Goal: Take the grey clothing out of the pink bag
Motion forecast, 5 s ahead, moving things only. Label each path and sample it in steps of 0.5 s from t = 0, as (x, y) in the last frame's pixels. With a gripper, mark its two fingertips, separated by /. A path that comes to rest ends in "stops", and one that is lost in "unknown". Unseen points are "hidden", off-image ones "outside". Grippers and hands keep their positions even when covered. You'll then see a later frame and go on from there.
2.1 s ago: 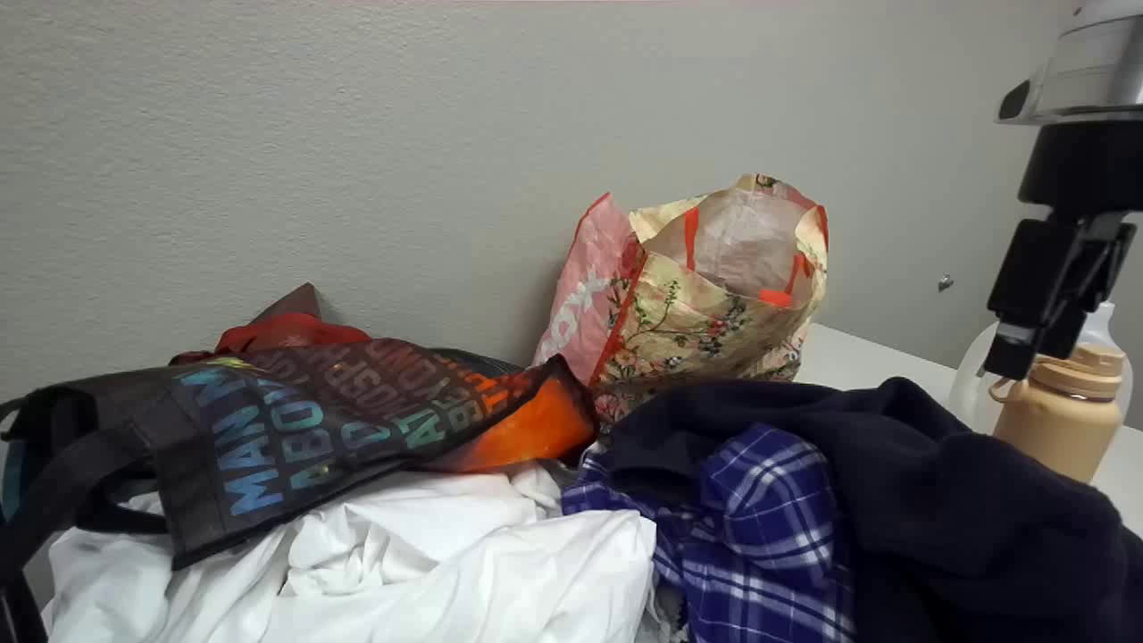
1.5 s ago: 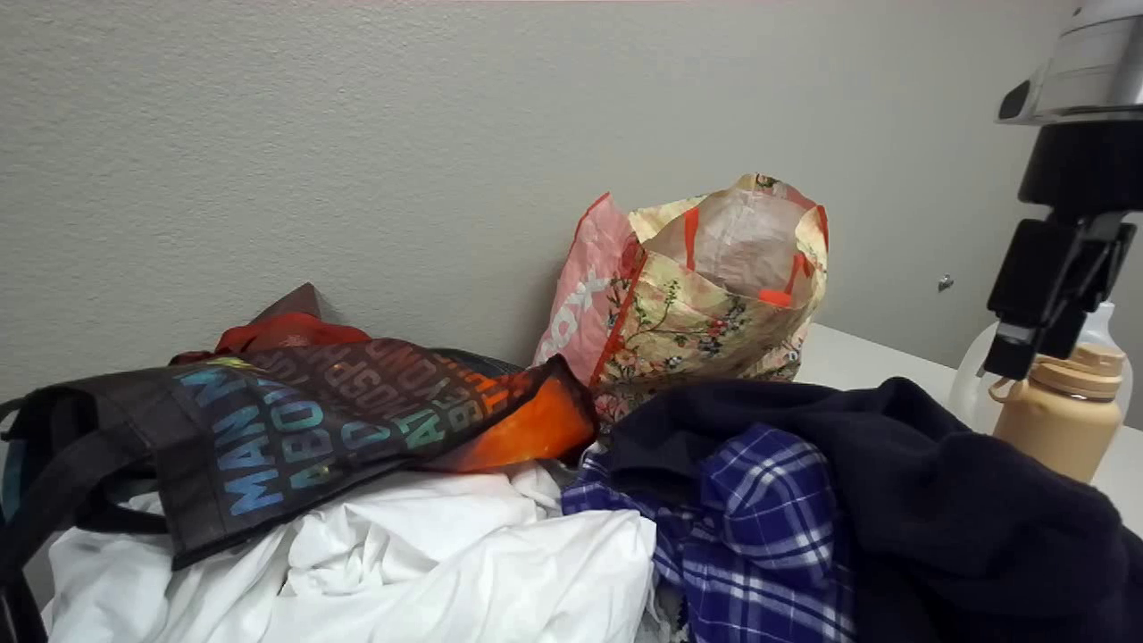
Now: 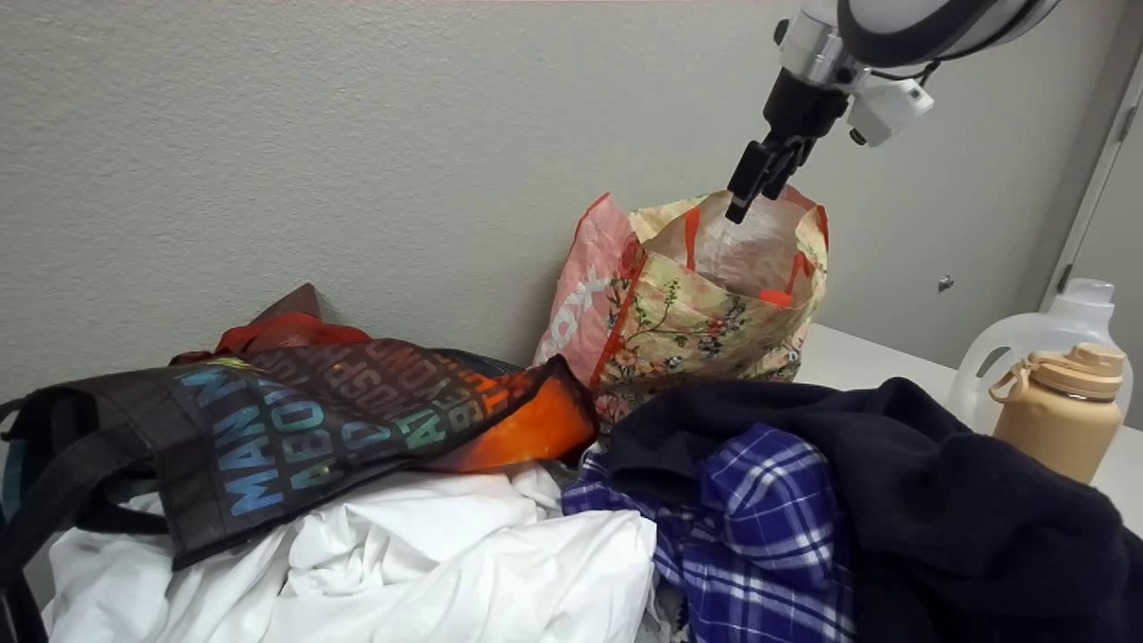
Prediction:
grey sweatshirt: hidden hidden hidden hidden hidden hidden hidden (723, 318) (736, 264) (786, 167) (886, 137)
gripper: (768, 197)/(736, 218) (740, 224)/(707, 249) (731, 277)/(694, 301) (722, 325)/(682, 347) (708, 348)/(689, 359) (708, 346)/(707, 347) (705, 319)/(704, 320) (722, 250)/(720, 250) (741, 160)/(739, 160) outside outside

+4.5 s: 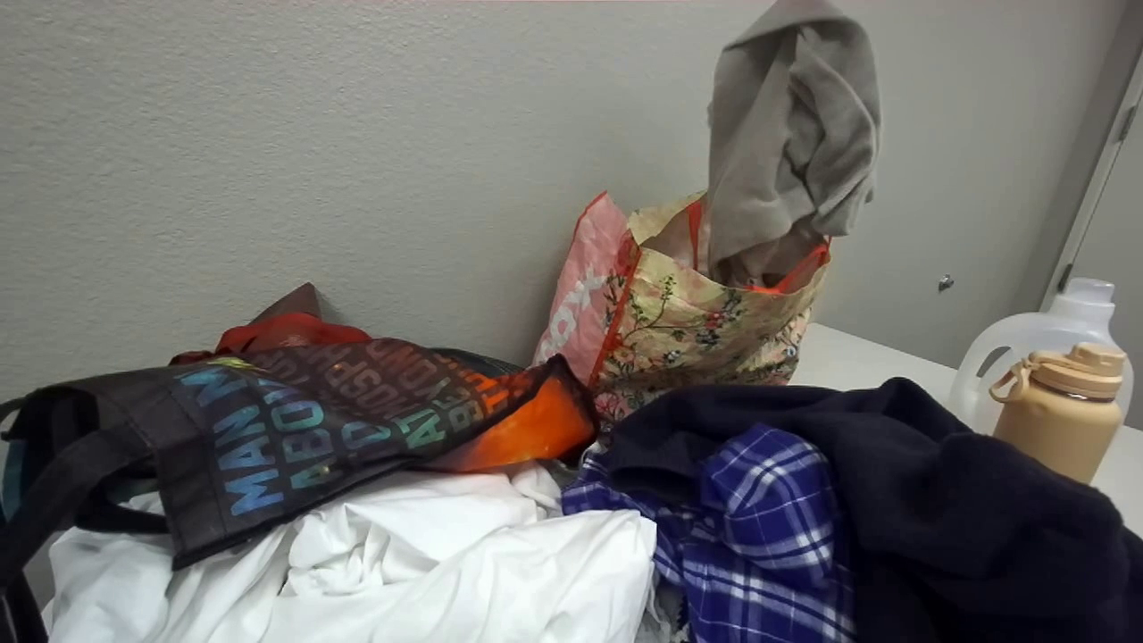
grey sweatshirt: (789, 161) (892, 136) (995, 111) (1031, 136) (1004, 254) (963, 392) (933, 504) (900, 525) (889, 523) stops
gripper: outside outside outside outside outside (1009, 141)/(1012, 139) (1094, 499)/(1097, 499) (1019, 615)/(1020, 616) (916, 526)/(915, 529) (878, 416)/(862, 425) (829, 301)/(795, 305)

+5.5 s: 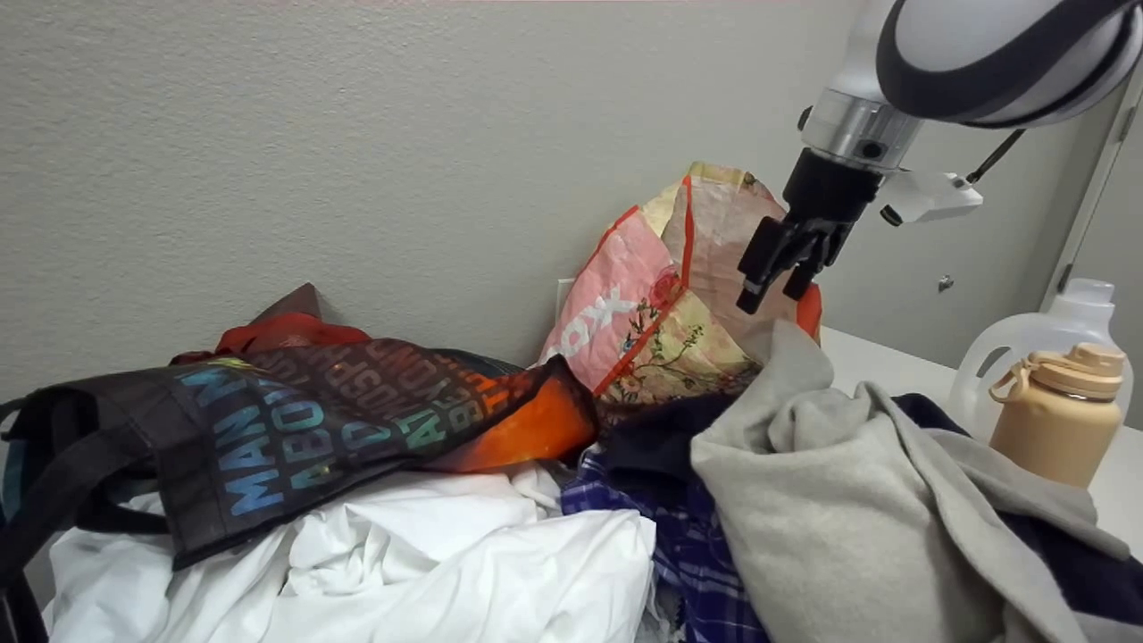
gripper: (788, 297)/(747, 310) (799, 325)/(756, 349) (788, 348)/(767, 362) (779, 359)/(777, 360) (765, 329)/(762, 330) (750, 266)/(749, 265) (810, 248)/(810, 246) (804, 277)/(792, 287) (826, 300)/(792, 335) (811, 345)/(776, 376) (792, 380)/(779, 391)

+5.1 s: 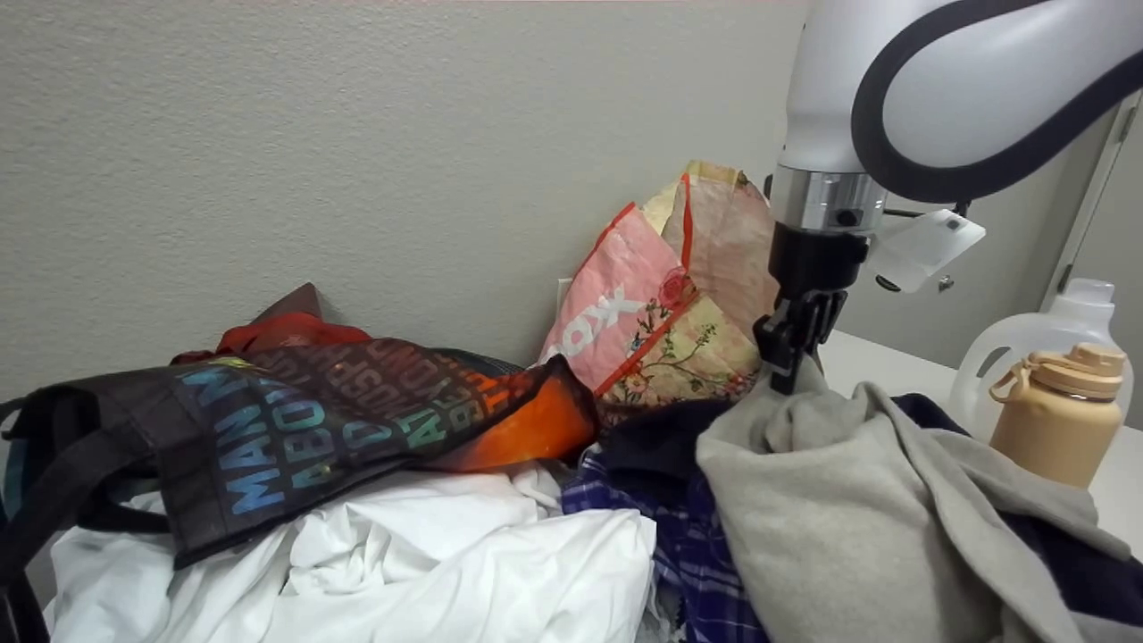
grey sweatshirt: (886, 518) (886, 509) (893, 479) (905, 459) (929, 436) (934, 392) (928, 346) (896, 371) (897, 430) (905, 494) (914, 535)
gripper: (790, 382)/(780, 391) (775, 343)/(769, 344) (803, 254)/(798, 252) (814, 205)/(811, 201) (830, 126)/(831, 121) outside outside outside (917, 167)/(925, 163) (985, 387)/(992, 385) (1098, 496)/(1104, 496)

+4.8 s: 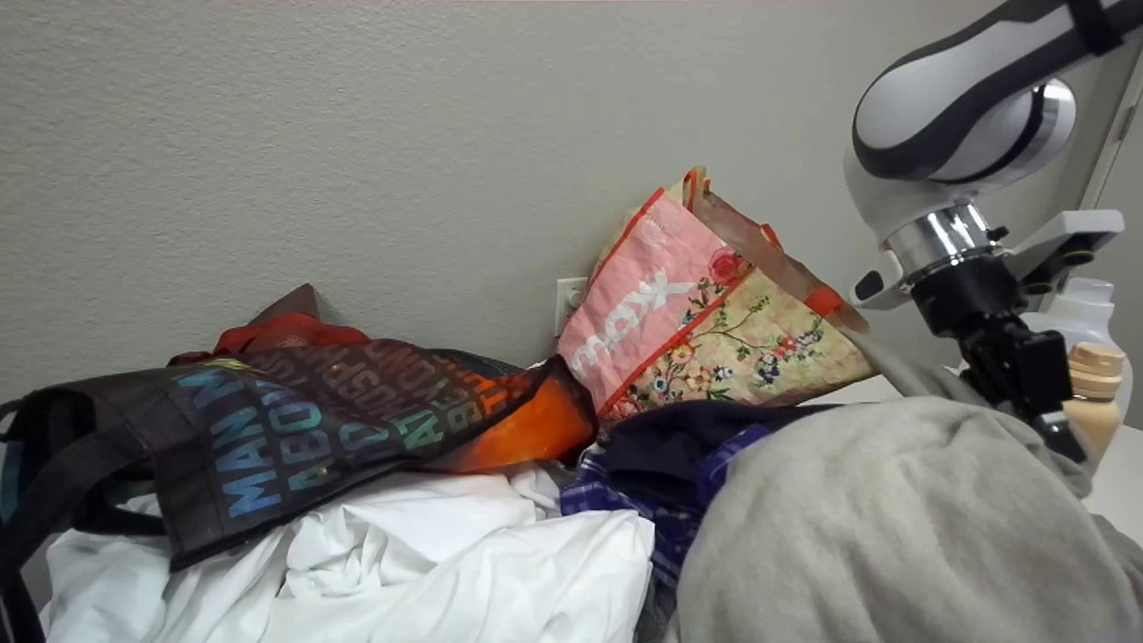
gripper: (1057, 465)/(1064, 464) outside outside (1059, 396)/(1086, 397) (945, 280)/(948, 258) (800, 263)/(775, 261) (804, 273)/(768, 281) (848, 281)/(807, 292) (896, 283)/(855, 293) (918, 342)/(879, 356) (901, 365)/(885, 371)

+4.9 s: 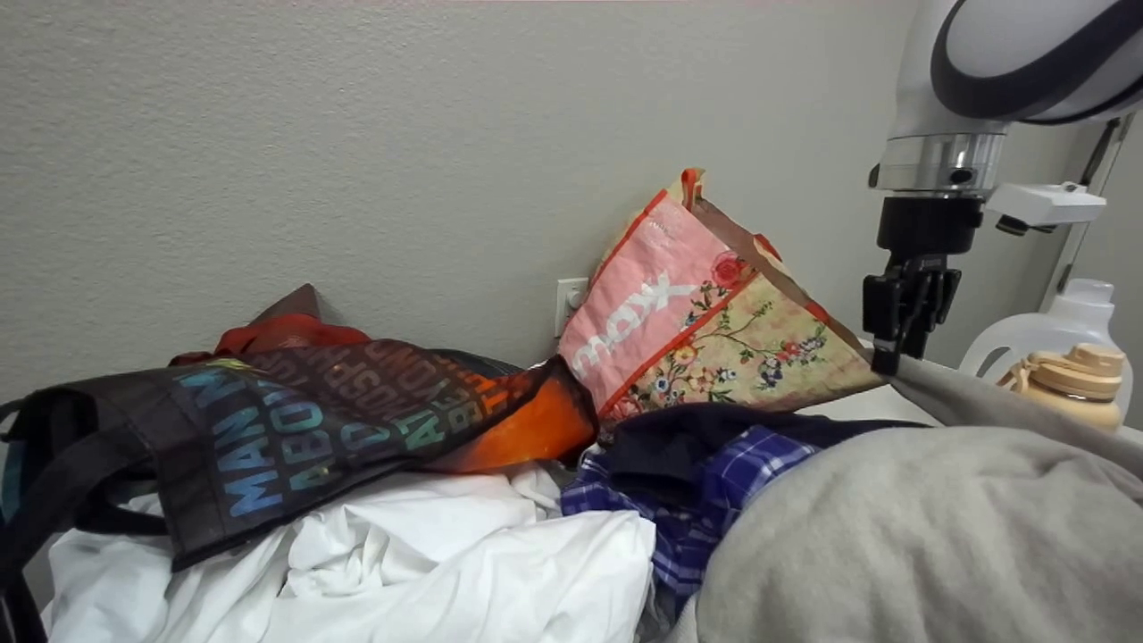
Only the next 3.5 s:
grey sweatshirt: (932, 532) (932, 532) (932, 523) (934, 505) (932, 490) (928, 497) (924, 513) (915, 522)
gripper: (907, 363)/(884, 372) (882, 367)/(880, 368) (854, 317)/(853, 317) (880, 240)/(880, 239) (889, 155)/(891, 154) (895, 221)/(899, 220) (895, 354)/(921, 361) (889, 334)/(935, 348)

